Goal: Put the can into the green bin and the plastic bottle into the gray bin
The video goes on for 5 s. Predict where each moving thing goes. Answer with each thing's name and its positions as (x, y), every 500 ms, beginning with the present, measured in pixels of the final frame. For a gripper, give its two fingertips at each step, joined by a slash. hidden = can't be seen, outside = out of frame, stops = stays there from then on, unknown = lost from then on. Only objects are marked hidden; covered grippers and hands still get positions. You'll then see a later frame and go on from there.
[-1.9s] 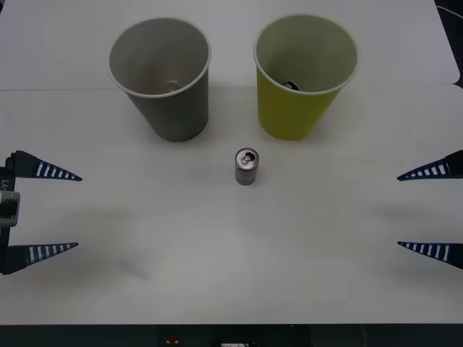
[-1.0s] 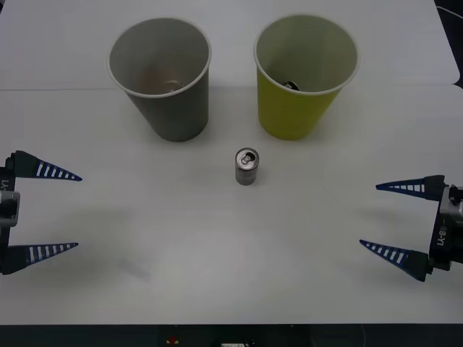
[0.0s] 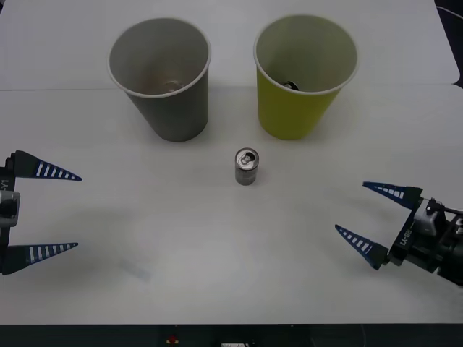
black Pepsi can: (247, 166) (247, 166) (247, 166) (247, 166) (247, 166) (247, 166) (247, 166) (247, 166) (247, 167) (247, 167) (258, 168)
robot's right gripper: (339, 224)/(363, 186) (311, 219)/(334, 184) (288, 208)/(312, 174) (269, 196)/(294, 163) (251, 191)/(277, 158) (240, 185)/(267, 153) (231, 184)/(257, 153) (227, 179)/(254, 148) (227, 176)/(247, 152) (236, 164)/(238, 162) (241, 162)/(242, 160)

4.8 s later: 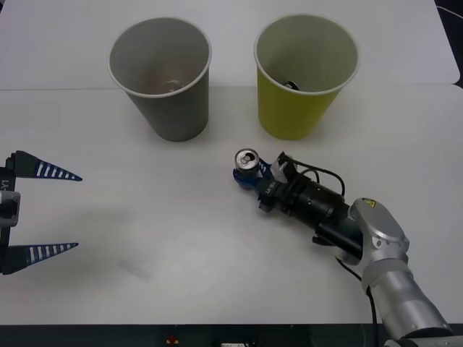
black Pepsi can: (247, 168) (275, 170) (303, 171) (342, 175) (389, 163) (414, 129) (409, 81) (376, 26) (346, 18) (321, 17) (314, 48)
robot's right gripper: (237, 164)/(238, 163) (254, 162)/(255, 160) (285, 166)/(286, 164) (326, 174)/(328, 171) (374, 172)/(376, 169) (408, 131)/(410, 129) (393, 70)/(395, 68) (358, 12)/(360, 10) (332, 25)/(334, 23) (309, 17)/(311, 16) (304, 25)/(323, 13)

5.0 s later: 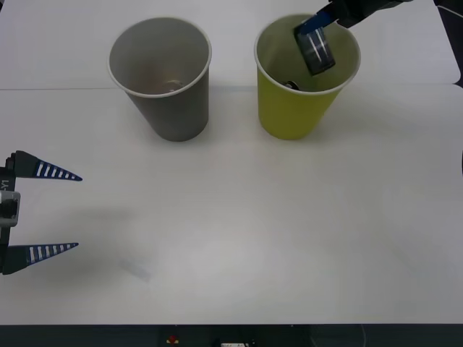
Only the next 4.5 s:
black Pepsi can: (314, 48) (307, 94) (306, 97) stops
robot's right gripper: (304, 25)/(323, 13) (297, 32)/(334, 8) (300, 16)/outside (321, 35)/(362, 7) (343, 95)/(382, 58) (345, 156)/(381, 112) (360, 193)/(391, 146) (374, 210)/(394, 160) (384, 217)/(397, 165) (400, 235)/(405, 178)

